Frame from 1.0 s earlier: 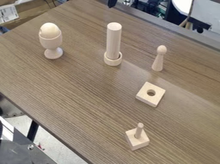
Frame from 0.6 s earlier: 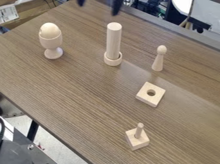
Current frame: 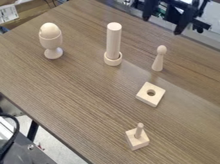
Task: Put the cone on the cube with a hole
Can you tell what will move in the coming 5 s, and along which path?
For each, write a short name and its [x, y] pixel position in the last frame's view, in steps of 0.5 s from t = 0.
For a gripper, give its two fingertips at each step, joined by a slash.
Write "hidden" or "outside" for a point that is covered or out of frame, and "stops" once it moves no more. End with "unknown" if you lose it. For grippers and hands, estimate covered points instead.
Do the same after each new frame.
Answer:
wooden cone with ball top: [159, 59] [159, 59] [159, 59] [159, 59] [159, 59] [159, 59] [157, 59] [152, 51] [150, 58] [153, 64] [151, 70]
black robot gripper: [145, 21]/[176, 34] [147, 45]/[175, 57] [143, 55]/[171, 66] [147, 52]/[174, 63] [149, 52]/[173, 62] [151, 54]/[167, 60] [151, 55]/[164, 60] [146, 48]/[159, 52] [143, 54]/[158, 58] [146, 61]/[161, 65] [145, 66]/[160, 71]

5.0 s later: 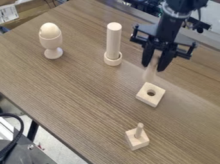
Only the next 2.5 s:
wooden cone with ball top: [151, 70] [153, 76] [156, 83] [156, 86] [155, 87] [154, 88]
black robot gripper: [145, 66]/[160, 71] [147, 73]/[162, 78] [149, 79]/[164, 84] [150, 82]/[164, 88] [149, 83]/[163, 89] [148, 84]/[162, 89]

